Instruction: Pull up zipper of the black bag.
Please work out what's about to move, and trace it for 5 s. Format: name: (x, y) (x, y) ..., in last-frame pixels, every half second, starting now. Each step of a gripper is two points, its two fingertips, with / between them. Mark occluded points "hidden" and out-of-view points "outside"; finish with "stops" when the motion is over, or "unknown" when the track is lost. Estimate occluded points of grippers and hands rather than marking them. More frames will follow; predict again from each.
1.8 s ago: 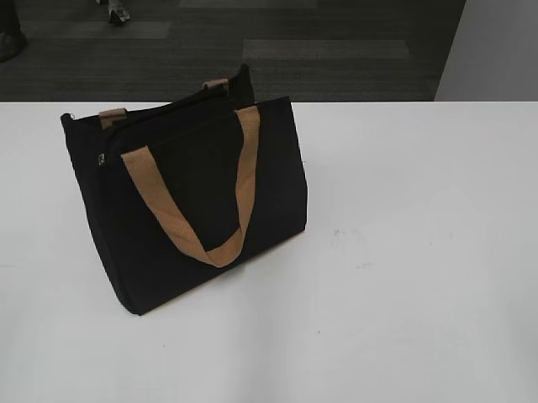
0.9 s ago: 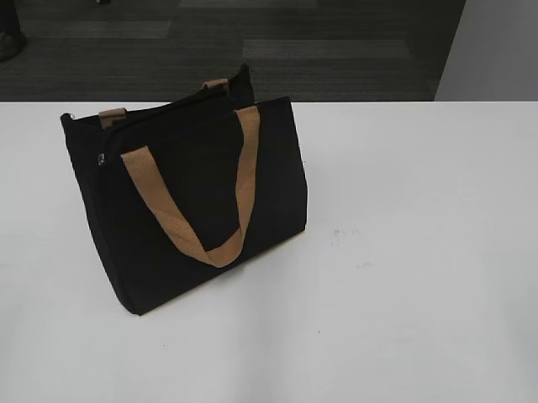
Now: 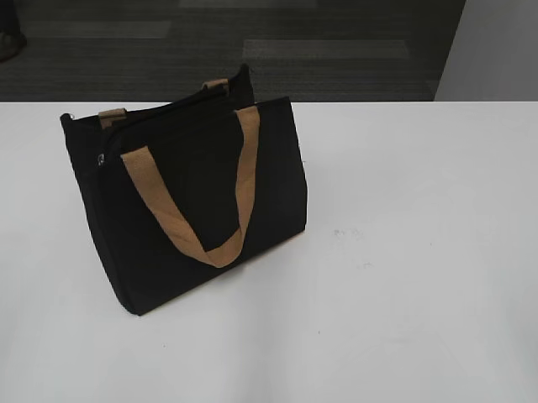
robot's left gripper: outside outside outside outside outside/(16, 192) (19, 201)/(51, 224) (76, 225)/(98, 255) (72, 216)/(91, 244) (99, 200)/(114, 227) (104, 218)/(116, 239) (112, 224)/(113, 226)

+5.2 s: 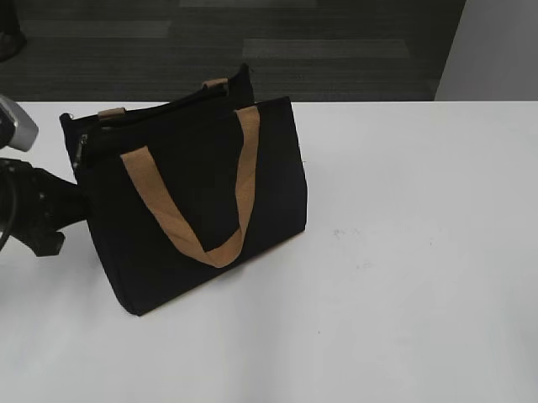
metal zipper pull with ring: (81, 150) (93, 120) (121, 133) (121, 131) stops
robot's left gripper: (109, 212)/(110, 214) (64, 126)/(65, 128) (81, 112)/(82, 115) (71, 99)/(73, 101) (45, 74)/(47, 77) stops
robot's right gripper: outside outside outside outside (261, 16)/outside (198, 83)/(215, 56) (152, 83)/(164, 60) (134, 117)/(145, 89) (134, 130)/(144, 103) (123, 145)/(130, 123) (126, 147)/(131, 125)

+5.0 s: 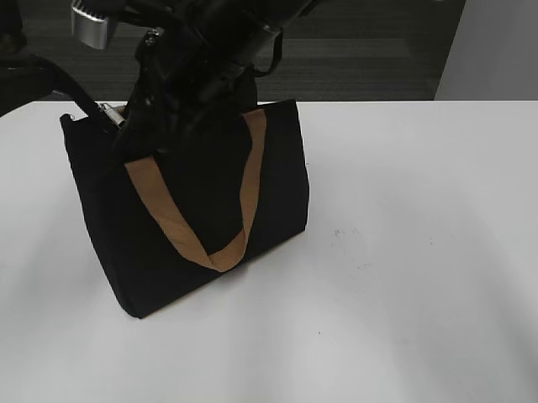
metal zipper pull with ring: (123, 128) (123, 127) (123, 127) (121, 126) (120, 124) (118, 124) (113, 125) (110, 126) (155, 111) (200, 95) (241, 81)
robot's left gripper: (43, 75)/(45, 78) (43, 75)/(45, 78) (43, 75)/(45, 78) (42, 75)/(45, 78) (42, 75)/(44, 78) (23, 86)/(25, 88) (23, 172)/(24, 175) (12, 213)/(13, 216) (11, 214)/(12, 217) (7, 217)/(8, 219) (6, 217)/(7, 219)
robot's right gripper: (125, 147)/(131, 125) (132, 148)/(136, 130) (132, 148)/(136, 130) (138, 144)/(142, 127) (138, 132)/(138, 132) (140, 130)/(140, 130) (139, 121)/(139, 121) (135, 115)/(135, 115) (180, 99)/(180, 99) (231, 84)/(231, 84) (267, 75)/(267, 75)

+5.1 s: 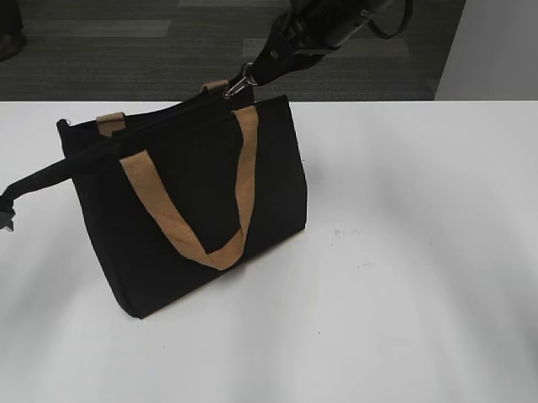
metal zipper pull with ring: (241, 81) (233, 98) stops
robot's left gripper: (6, 216)/(7, 218) (14, 171)/(42, 214) (23, 202)/(42, 245) outside outside outside outside outside outside stops
robot's right gripper: (267, 75)/(267, 75) (265, 60)/(283, 45) (280, 91)/(287, 70) (384, 104)/(407, 84) (458, 45)/(494, 34) outside outside outside outside outside outside

